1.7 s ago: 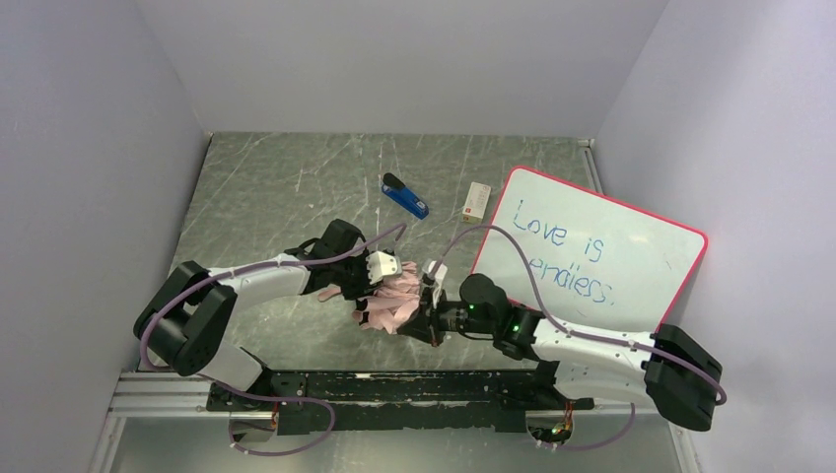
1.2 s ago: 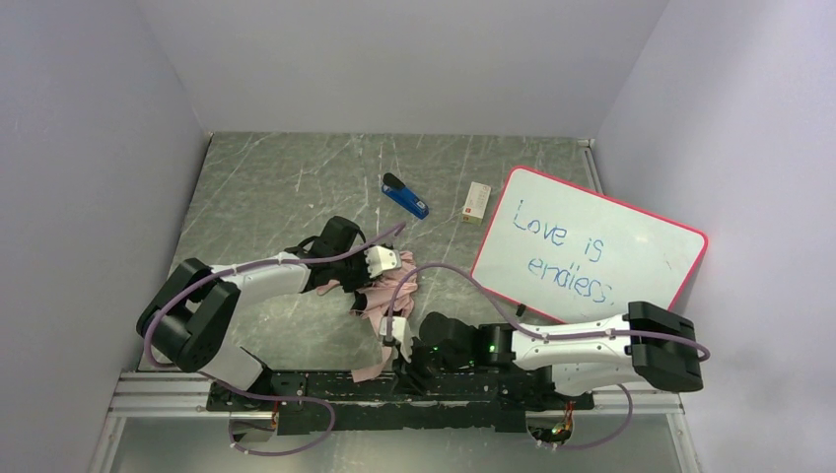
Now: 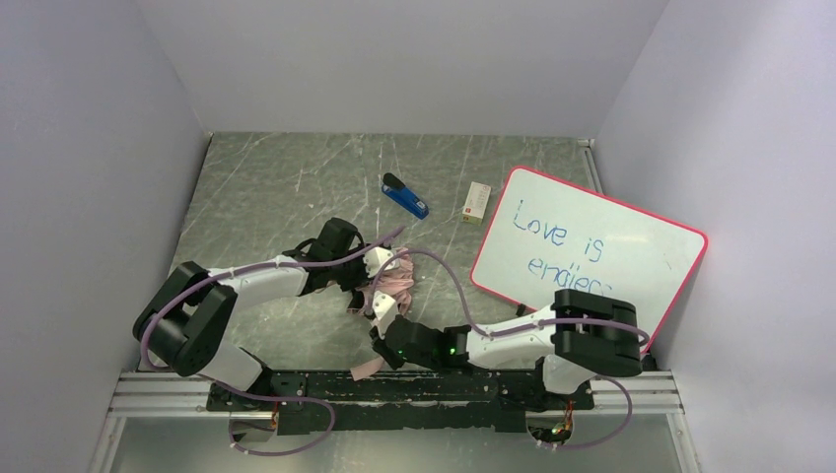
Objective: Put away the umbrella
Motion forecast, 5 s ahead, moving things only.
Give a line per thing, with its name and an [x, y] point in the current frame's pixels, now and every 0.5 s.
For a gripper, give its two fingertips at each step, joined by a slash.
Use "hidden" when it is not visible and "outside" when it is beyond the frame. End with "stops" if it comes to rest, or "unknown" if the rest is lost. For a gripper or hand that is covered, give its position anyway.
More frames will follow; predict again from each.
robot's right gripper: [373, 347]/[375, 345] [390, 363]/[391, 361] [399, 357]/[401, 355] [409, 346]/[413, 343] [420, 338]/[427, 335] [418, 318]/[434, 313] [419, 276]/[443, 272] [422, 259]/[448, 251] [408, 265]/[427, 248] [397, 280]/[404, 251] [387, 290]/[384, 261]

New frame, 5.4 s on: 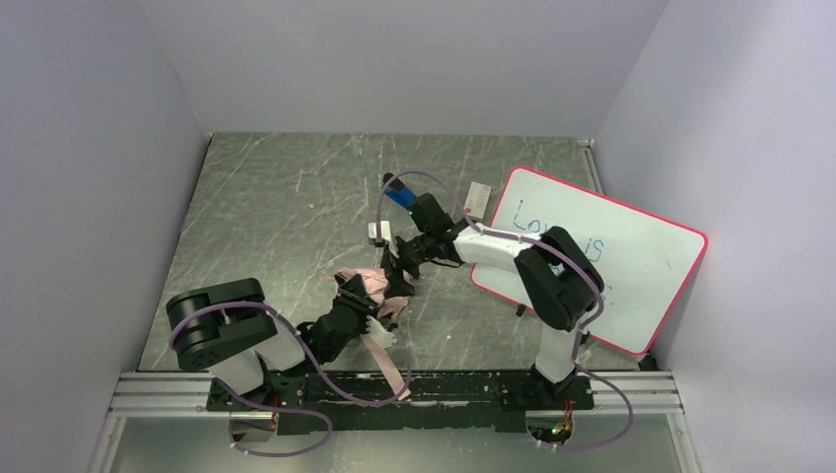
robot's left gripper: [362, 277]/[361, 285] [360, 276]/[359, 285] [335, 256]/[344, 282] [302, 256]/[316, 284] [281, 221]/[295, 241] [321, 246]/[326, 272] [342, 258]/[345, 284] [354, 280]/[353, 300] [356, 289]/[355, 303] [360, 291]/[360, 304] [359, 289]/[361, 299]
robot's right gripper: [383, 297]/[380, 269] [381, 295]/[381, 286] [380, 288]/[381, 277] [380, 286]/[381, 276] [377, 290]/[378, 278] [377, 293]/[377, 280] [376, 293]/[376, 281] [377, 294]/[376, 281] [377, 295]/[377, 282] [383, 300]/[383, 281] [394, 295]/[409, 276]

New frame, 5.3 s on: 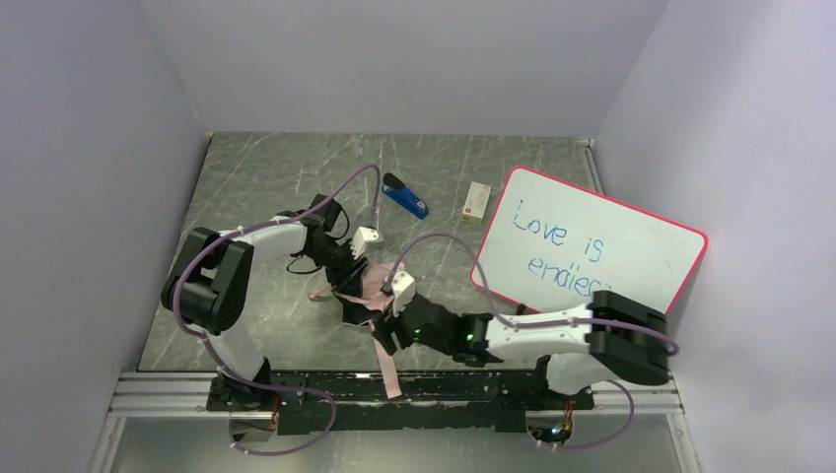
pink folding umbrella: [368, 291] [370, 289] [371, 289] [371, 289] [372, 287] [374, 287] [376, 287] [376, 283] [376, 269] stops
robot's left gripper: [357, 285]/[360, 295] [356, 283]/[359, 293] [356, 282]/[359, 293] [356, 282]/[359, 292] [353, 279]/[357, 289] [351, 275]/[356, 285] [351, 274]/[356, 284] [351, 269]/[356, 280] [353, 253]/[358, 265] stops
robot's right gripper: [373, 331]/[393, 311] [360, 330]/[384, 312] [368, 323]/[382, 315] [383, 317]/[383, 317] [405, 322]/[405, 322] [404, 345]/[404, 345] [401, 349]/[401, 348] [409, 369]/[412, 368] [413, 373]/[419, 370] [422, 349]/[440, 340] [448, 253]/[475, 250]

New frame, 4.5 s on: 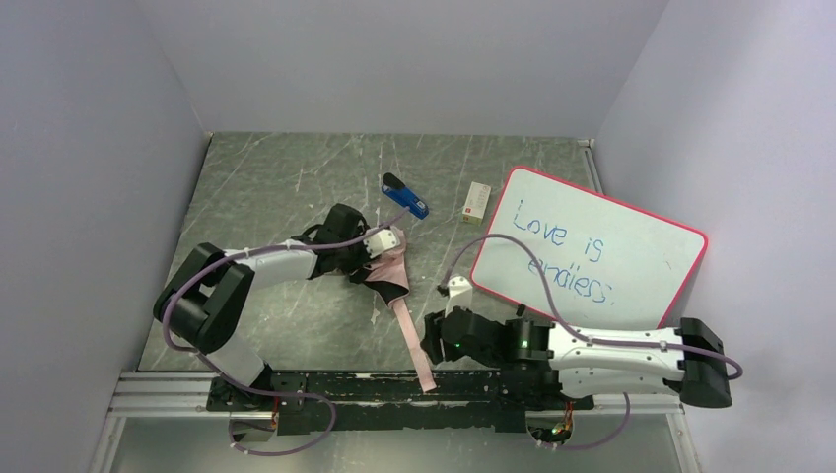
pink folding umbrella: [379, 264] [382, 268] [388, 277] [389, 281] [389, 281] [389, 281] [389, 282] [387, 280] [382, 281] [377, 282] [375, 282]
robot's left gripper: [356, 249]/[361, 261] [358, 252]/[362, 265] [368, 265]/[370, 276] [372, 272]/[372, 281] [373, 273]/[372, 282] [374, 274]/[373, 283] [375, 273]/[373, 285] [353, 257]/[359, 285] [318, 255]/[334, 282] [314, 257]/[329, 283] [339, 263]/[344, 299]
robot's right gripper: [422, 343]/[442, 333] [447, 246]/[475, 243] [417, 212]/[439, 196] [404, 253]/[410, 223] [395, 280]/[392, 250] [399, 285]/[396, 258] [401, 287]/[399, 268] [400, 285]/[399, 269] [398, 284]/[398, 268] [391, 283]/[391, 267] [390, 282]/[391, 266]

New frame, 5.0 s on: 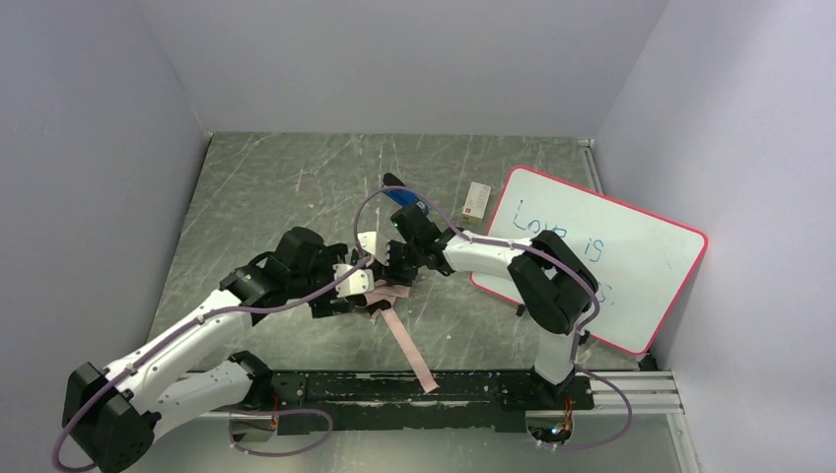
robot's left gripper: [338, 264]/[343, 300] [293, 216]/[314, 248] [296, 206]/[317, 230] [343, 223]/[354, 251] [369, 242]/[373, 270] [378, 265]/[378, 291] [381, 276]/[381, 289] [378, 270]/[377, 295] [376, 278]/[376, 286] stops
robot's right gripper: [390, 282]/[391, 266] [390, 279]/[392, 264] [396, 275]/[397, 259] [399, 279]/[400, 265] [398, 284]/[399, 271] [399, 285]/[399, 272] [398, 286]/[399, 273] [398, 286]/[399, 274] [398, 286]/[399, 274] [399, 293]/[401, 275] [412, 293]/[432, 272]

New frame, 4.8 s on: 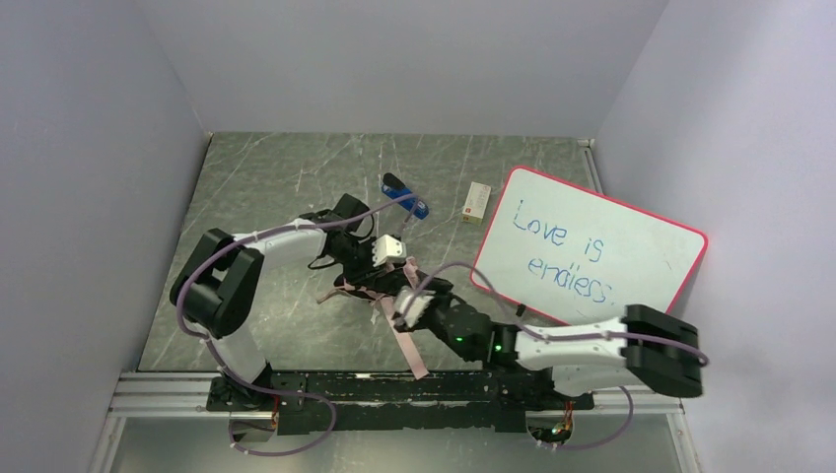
robot's left gripper: [371, 276]/[372, 285] [370, 275]/[371, 285] [367, 269]/[368, 280] [362, 269]/[363, 279] [364, 271]/[365, 280] [365, 272]/[365, 281] [365, 273]/[365, 282] [360, 259]/[363, 286] [317, 250]/[334, 276] [278, 245]/[303, 269] [284, 224]/[312, 249]
robot's right gripper: [401, 294]/[416, 271] [433, 262]/[459, 250] [441, 216]/[468, 210] [419, 221]/[441, 205] [396, 277]/[399, 250] [394, 285]/[393, 259] [392, 292]/[389, 269] [391, 282]/[390, 275] stops

